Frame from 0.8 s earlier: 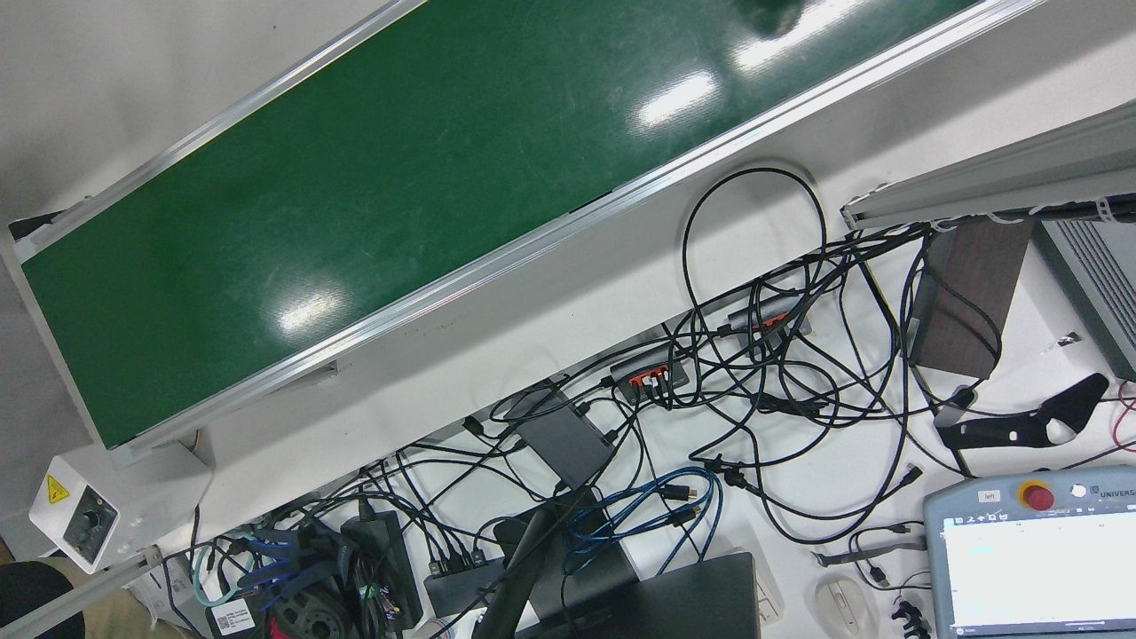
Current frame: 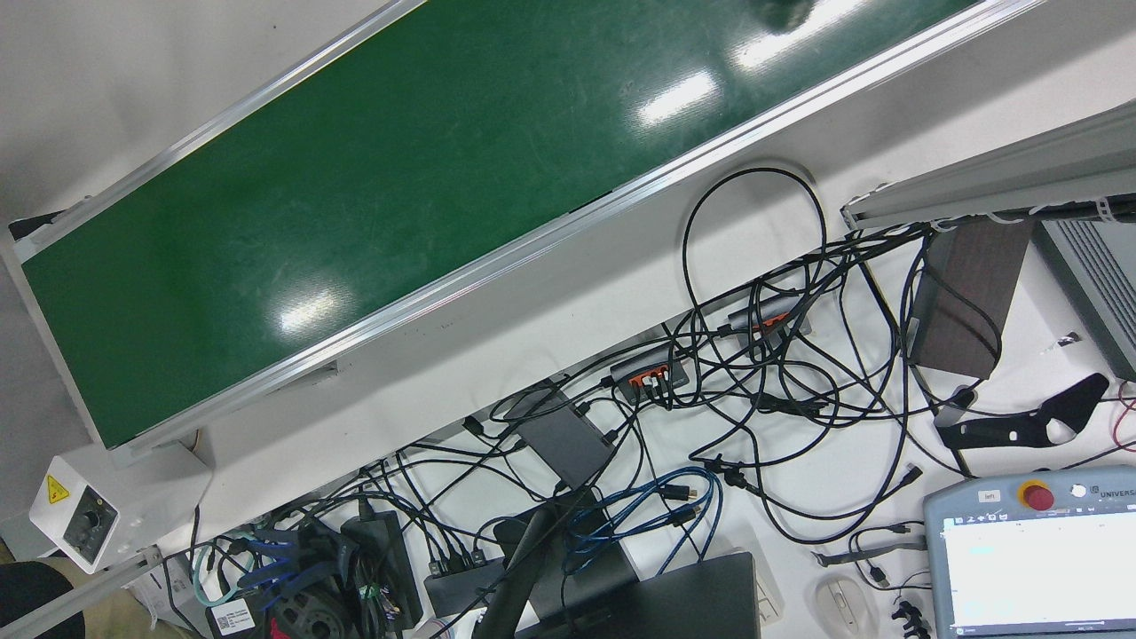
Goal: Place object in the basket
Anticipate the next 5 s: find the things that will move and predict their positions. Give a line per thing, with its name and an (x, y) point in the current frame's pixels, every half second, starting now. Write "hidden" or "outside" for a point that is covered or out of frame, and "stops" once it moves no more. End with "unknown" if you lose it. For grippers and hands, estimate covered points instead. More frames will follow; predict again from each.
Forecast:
dark green rounded object: (785, 4) (792, 2) (799, 2) (805, 1) (810, 0) (816, 0) (821, 0) (824, 0) hidden hidden hidden

